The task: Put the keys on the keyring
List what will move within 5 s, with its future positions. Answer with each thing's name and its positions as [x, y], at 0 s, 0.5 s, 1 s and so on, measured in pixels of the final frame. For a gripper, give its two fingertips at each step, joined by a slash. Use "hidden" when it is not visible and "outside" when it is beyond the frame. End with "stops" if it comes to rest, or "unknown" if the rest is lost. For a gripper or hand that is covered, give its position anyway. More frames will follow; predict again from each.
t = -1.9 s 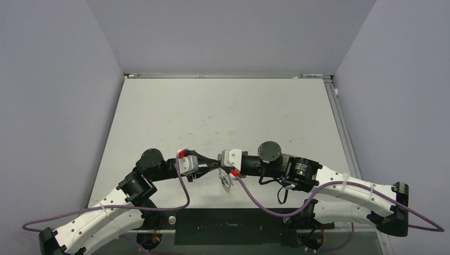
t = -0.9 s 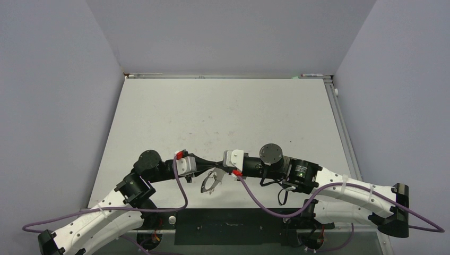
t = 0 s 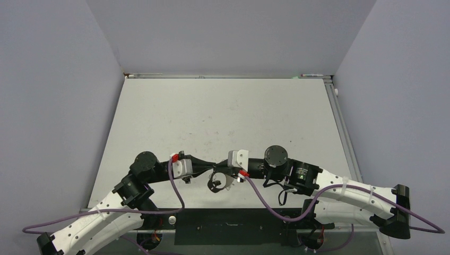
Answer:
robot's right gripper: [213, 169]/[214, 166] [212, 170]/[212, 167] [212, 170]/[212, 167] [214, 168]/[216, 157] [215, 167]/[216, 158] [214, 166]/[215, 161] [215, 164]/[215, 159] [216, 165]/[216, 162] stops

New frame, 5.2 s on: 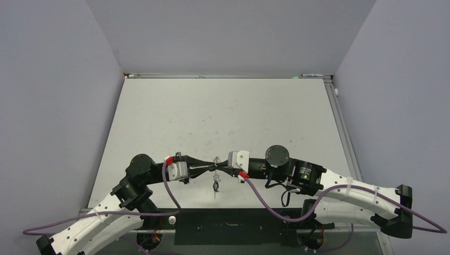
metal keyring plate: [216, 178] [217, 179] [210, 166] [209, 170] [209, 168] [208, 167] [208, 166] [213, 161] [214, 162] [215, 164] [216, 167]
black-headed key: [216, 187] [220, 187] [210, 175] [212, 177] [210, 173] [210, 172] [207, 172] hidden hidden [217, 172] [219, 175]
black-headed key: [219, 166] [218, 166] [217, 158] hidden hidden hidden hidden hidden hidden [209, 159] [210, 163]
robot's left gripper: [215, 163]/[215, 165] [214, 163]/[214, 165] [210, 155]/[211, 157] [210, 153]/[210, 154] [208, 150]/[209, 151] [206, 150]/[207, 152] [206, 150]/[206, 152] [206, 151]/[207, 153] [207, 151]/[208, 153] [210, 152]/[211, 156] [211, 154]/[213, 161]
robot's right gripper: [215, 168]/[216, 165] [214, 169]/[214, 166] [215, 168]/[215, 159] [213, 163]/[214, 154] [205, 160]/[208, 152] [205, 156]/[207, 152] [205, 155]/[207, 151] [207, 156]/[209, 152] [208, 154]/[210, 152] [213, 156]/[214, 153] [211, 161]/[212, 158]

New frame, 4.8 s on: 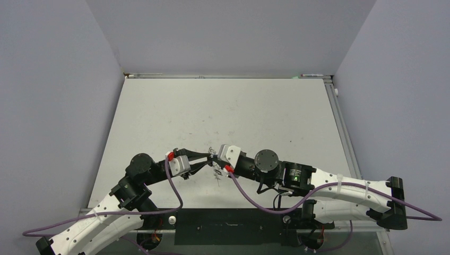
metal keyring plate: [215, 166] [217, 171] [217, 174] [214, 178] [207, 178] [201, 177] [200, 177] [200, 177] [200, 177] [206, 163] [216, 146]
black-headed key: [218, 173] [220, 179] [221, 180] [223, 187] hidden hidden hidden hidden hidden hidden hidden
black-headed key: [210, 161] [209, 167] [210, 169] [204, 179] [192, 181] [187, 181] hidden hidden hidden hidden hidden
robot's left gripper: [211, 154]/[213, 159] [212, 156]/[213, 161] [213, 160]/[213, 162] [213, 159]/[213, 161] [211, 155]/[212, 157] [178, 126]/[192, 133] [155, 121]/[173, 123] [155, 121]/[172, 123] [157, 121]/[174, 123] [162, 120]/[179, 124] [177, 122]/[192, 132]
robot's right gripper: [212, 159]/[213, 156] [212, 163]/[212, 160] [214, 166]/[214, 163] [215, 165]/[216, 159] [215, 163]/[217, 157] [201, 179]/[208, 165] [187, 188]/[195, 174] [186, 194]/[193, 181] [188, 188]/[191, 184] [200, 174]/[203, 169] [209, 156]/[212, 151]

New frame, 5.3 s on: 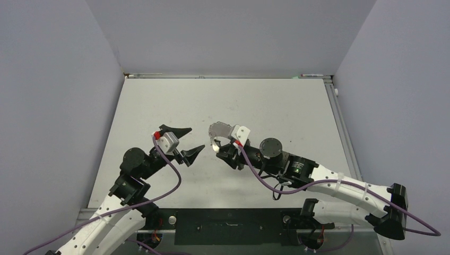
metal keyring plate: [222, 137] [221, 144] [219, 146] [220, 148] [222, 148] [224, 149] [222, 155] [207, 163] [198, 161] [201, 160] [204, 161]
black-headed key: [217, 144] [215, 149] [208, 149] [211, 152] [217, 155] [219, 156] [218, 161] [207, 169] [205, 167] [206, 163] [206, 163]
robot's left gripper: [192, 128]/[204, 144] [203, 135]/[212, 153] [206, 138]/[214, 154] [208, 142]/[212, 152] [210, 146]/[210, 148] [205, 145]/[206, 147] stops
robot's right gripper: [217, 154]/[220, 148] [219, 162]/[221, 156] [218, 166]/[219, 160] [220, 167]/[221, 161] [220, 168]/[221, 161] [225, 168]/[226, 163] [221, 172]/[227, 159] [220, 172]/[226, 158] [211, 172]/[216, 160] [205, 173]/[209, 160] [204, 164]/[204, 162]

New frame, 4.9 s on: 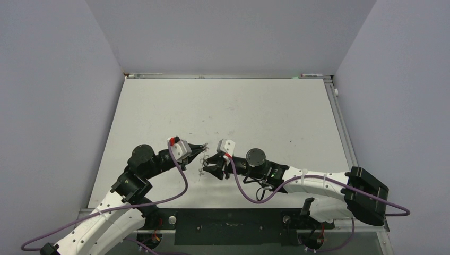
metal keyring plate: [203, 161] [206, 161] [218, 143] [230, 120] [227, 133] [231, 149] [229, 156] [230, 156] [232, 158] [229, 149] [229, 149]
black-headed key: [205, 163] [207, 164] hidden hidden hidden hidden hidden [231, 182] [231, 182] [228, 174] [228, 173]
black-headed key: [205, 163] [207, 163] [225, 138] hidden hidden hidden hidden [214, 173] stops
robot's left gripper: [204, 146]/[205, 148] [205, 145]/[206, 147] [210, 132]/[211, 134] [221, 109]/[223, 110] [214, 157]/[215, 158] [213, 167]/[215, 168] [205, 172]/[219, 176] [177, 146]/[199, 151] [164, 146]/[187, 150] [160, 145]/[184, 148] [159, 143]/[182, 146]
robot's right gripper: [203, 167]/[205, 160] [207, 162]/[208, 160] [225, 138]/[227, 136] [234, 111]/[236, 109] [234, 157]/[235, 156] [231, 171]/[232, 169] [227, 182]/[235, 173] [233, 160]/[243, 155] [228, 160]/[238, 157] [222, 145]/[230, 142] [222, 125]/[235, 117]

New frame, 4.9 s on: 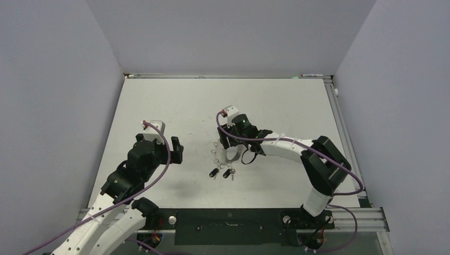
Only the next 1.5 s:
robot's right gripper: [221, 141]/[232, 135] [238, 125]/[253, 117] [259, 134]/[275, 130] [256, 139]/[271, 136]

